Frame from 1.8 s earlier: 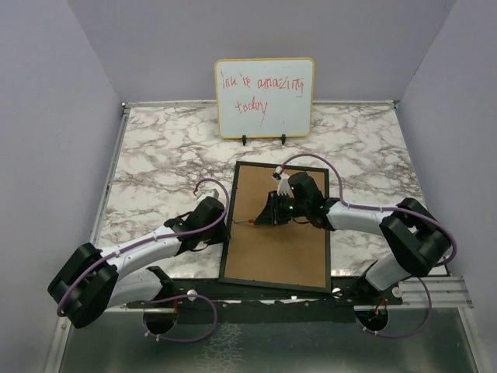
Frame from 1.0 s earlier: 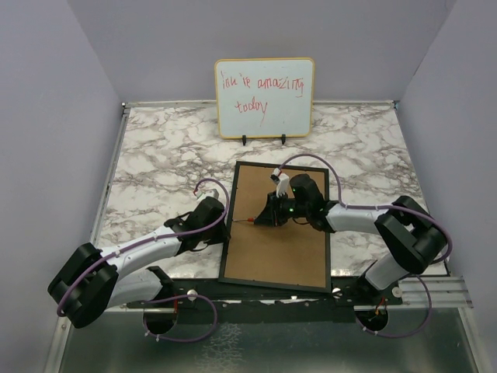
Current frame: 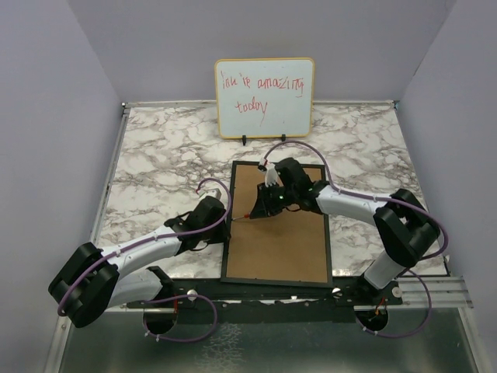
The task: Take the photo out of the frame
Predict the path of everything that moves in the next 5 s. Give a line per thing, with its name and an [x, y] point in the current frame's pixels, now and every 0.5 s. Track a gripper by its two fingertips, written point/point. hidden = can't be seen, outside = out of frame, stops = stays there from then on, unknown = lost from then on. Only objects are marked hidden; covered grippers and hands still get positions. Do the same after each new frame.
red and blue screwdriver: [252, 214] [247, 211] [248, 206] [258, 202] [270, 203] [269, 201] [273, 201] [277, 198] [276, 199] [270, 202] [262, 200]
robot's left gripper: [227, 237]/[230, 236] [227, 237]/[230, 236] [227, 236]/[230, 236] [225, 238]/[230, 237] [217, 236]/[234, 234] [209, 216]/[230, 211] [212, 216]/[232, 212] [225, 212]/[229, 211] [227, 218]/[227, 218] [225, 221]/[225, 221] [224, 222]/[224, 222]
robot's right gripper: [251, 216]/[254, 215] [246, 210]/[248, 209] [242, 204]/[245, 203] [261, 200]/[264, 199] [269, 200]/[272, 199] [270, 199]/[273, 199] [272, 200]/[275, 199] [276, 196]/[279, 197] [277, 198]/[279, 198] [269, 200]/[272, 200] [263, 200]/[265, 199]

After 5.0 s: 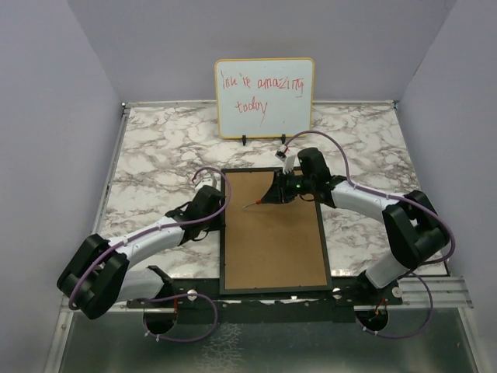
red and blue screwdriver: [262, 200] [259, 200] [259, 200] [259, 200] [259, 201] [256, 200] [252, 196] [249, 193] [247, 190] stops
robot's right gripper: [263, 200]/[265, 199] [260, 199]/[262, 198] [260, 199]/[262, 198] [260, 200]/[262, 199] [259, 201]/[261, 200] [255, 200]/[257, 199] [250, 196]/[251, 195] [247, 193]/[248, 192] stops

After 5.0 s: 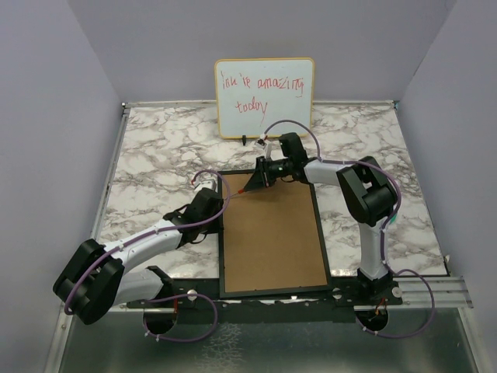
red and blue screwdriver: [246, 188] [246, 188] [245, 187] [241, 184] [234, 180] [228, 178] [228, 180] [237, 184] [243, 185] [242, 186] [244, 191]
robot's right gripper: [245, 190]/[246, 189] [244, 190]/[245, 190] [244, 190]/[245, 190] [237, 184]/[239, 184] [227, 179]/[229, 178] [219, 178]/[222, 177] [218, 178]/[221, 177] [233, 180]/[235, 180] [241, 179]/[243, 180] [237, 182]/[239, 182] [234, 182]/[236, 182]

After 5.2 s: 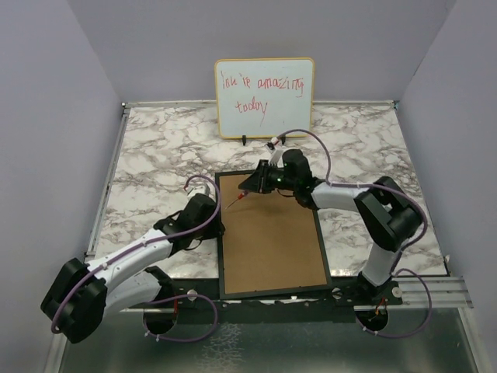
red and blue screwdriver: [245, 193] [270, 215] [280, 231] [279, 235] [280, 233] [281, 236] [280, 243] stops
robot's left gripper: [213, 229]/[224, 227] [218, 212]/[237, 210] [245, 221]/[259, 223] [264, 240]/[273, 247] [272, 254]/[272, 254] [269, 254]/[269, 254] [267, 260]/[267, 260] [263, 261]/[263, 261] [262, 257]/[262, 257] stops
robot's right gripper: [241, 186]/[243, 185] [270, 206]/[272, 205] [279, 223]/[279, 222] [275, 225]/[275, 223] [275, 226]/[275, 225] [285, 245]/[280, 227] [282, 248]/[275, 235] [283, 250]/[275, 238] [280, 249]/[275, 241] [276, 241]/[274, 238] [278, 244]/[276, 240]

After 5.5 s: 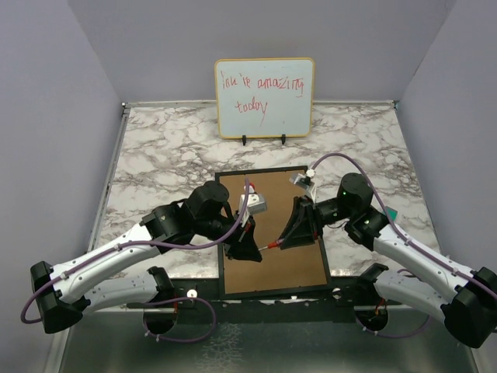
black picture frame with brown backing: [269, 231] [269, 231] [269, 231] [269, 231] [269, 231] [263, 227] [258, 224] stops
red and blue screwdriver: [278, 243] [276, 234] [295, 217] [303, 212] [305, 213] [307, 216] [309, 217] [311, 216] [315, 215] stops
robot's left gripper: [262, 257]/[262, 257] [252, 235]/[265, 254] [205, 192]/[231, 193] [206, 188]/[229, 188] [208, 184]/[219, 183] [213, 184]/[213, 184] [196, 205]/[196, 205] [201, 169]/[219, 166] [213, 174]/[225, 182] [214, 165]/[224, 174] [216, 171]/[221, 174]
robot's right gripper: [281, 246]/[278, 243] [277, 239]/[277, 237] [295, 213]/[298, 213] [303, 211]/[306, 211] [303, 213]/[306, 213] [305, 214]/[308, 215] [308, 216]/[311, 217] [310, 216]/[313, 217] [316, 214]/[319, 216] stops

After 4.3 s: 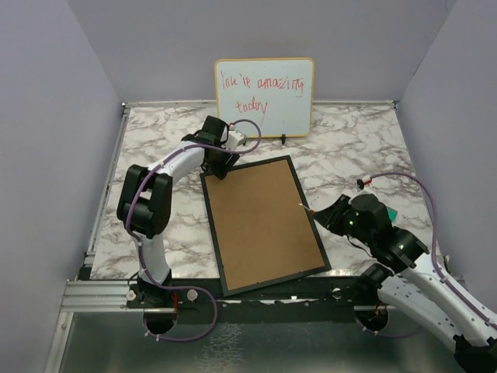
black picture frame with brown backing: [262, 223] [262, 223] [262, 223] [264, 223] [264, 223] [264, 223] [264, 223] [264, 223] [264, 223] [262, 221] [253, 216]
red and blue screwdriver: [317, 215] [317, 216] [318, 216] [318, 218] [317, 225] stops
robot's left gripper: [213, 167]/[224, 176] [215, 168]/[223, 174] [217, 171]/[221, 174] [209, 175]/[209, 175] [211, 184]/[212, 184] [209, 193]/[219, 194] [191, 202]/[206, 197] [198, 188]/[209, 183] [202, 185]/[208, 183] [198, 188]/[198, 188] [181, 206]/[181, 206]
robot's right gripper: [315, 215]/[318, 216] [315, 215]/[318, 217] [316, 216]/[319, 217] [316, 218]/[320, 219] [315, 225]/[318, 226] stops

